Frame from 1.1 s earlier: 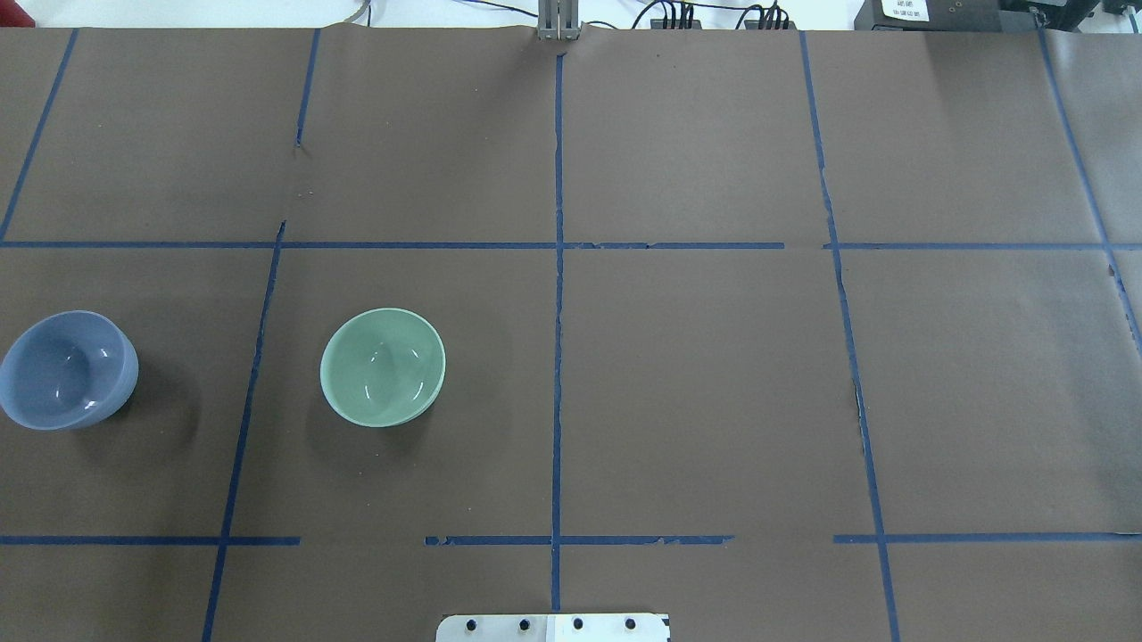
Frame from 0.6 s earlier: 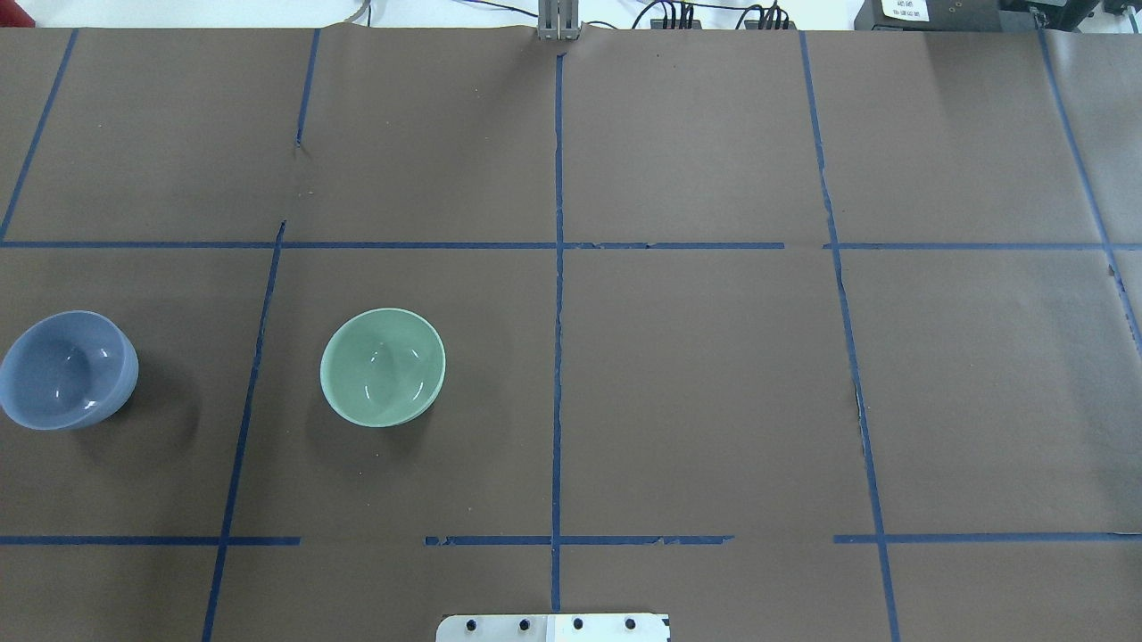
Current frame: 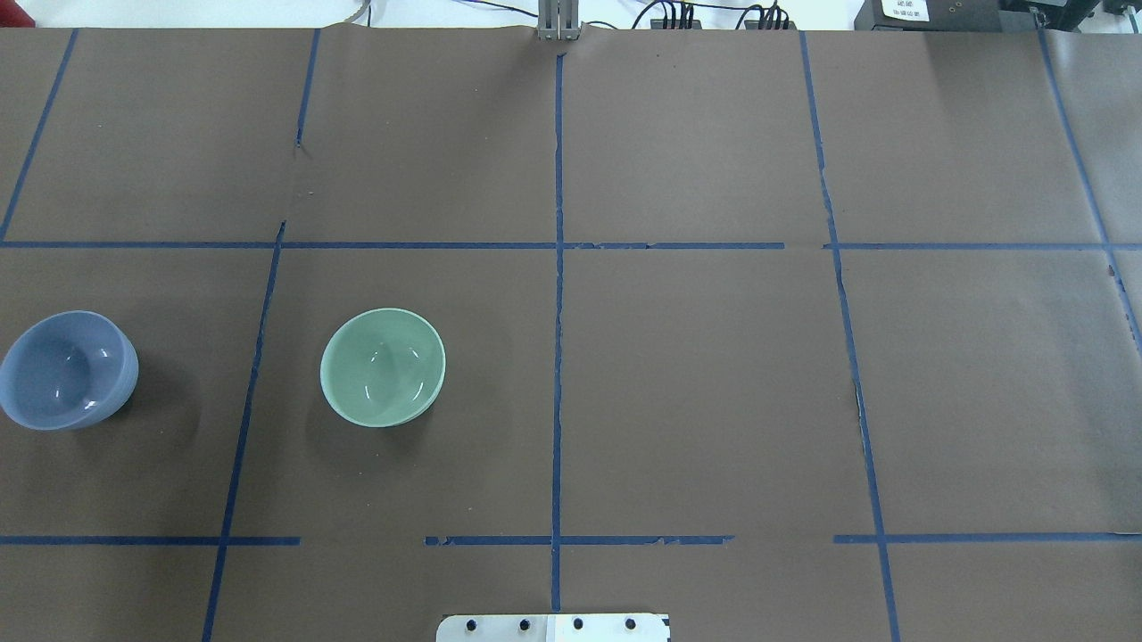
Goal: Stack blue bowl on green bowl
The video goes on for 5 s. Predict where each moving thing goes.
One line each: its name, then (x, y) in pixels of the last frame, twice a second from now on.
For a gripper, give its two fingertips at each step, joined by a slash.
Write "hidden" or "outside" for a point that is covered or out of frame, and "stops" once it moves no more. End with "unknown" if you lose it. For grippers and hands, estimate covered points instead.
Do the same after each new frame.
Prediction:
blue bowl: (68, 371) (68, 371) (68, 371) (68, 371) (127, 351) (195, 328) (264, 305) (368, 328) (382, 341) (381, 348) (381, 356)
robot's left gripper: outside outside outside/(32, 359) (3, 366)/(45, 369) (24, 359)/(26, 359) (32, 317)/(35, 317) (196, 319)/(199, 319) (306, 348)/(308, 348) (321, 358)/(324, 357) (321, 362)/(324, 361) (295, 365)/(340, 351)

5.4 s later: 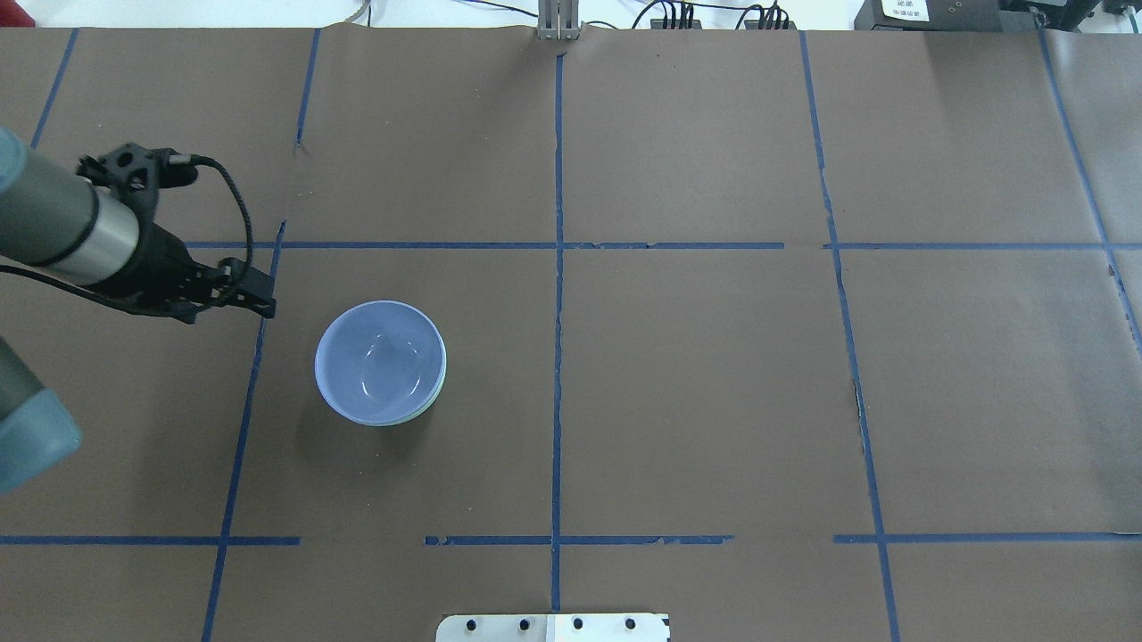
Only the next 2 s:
robot's left gripper: (195, 313)/(266, 310) outside/(26, 266) outside outside outside

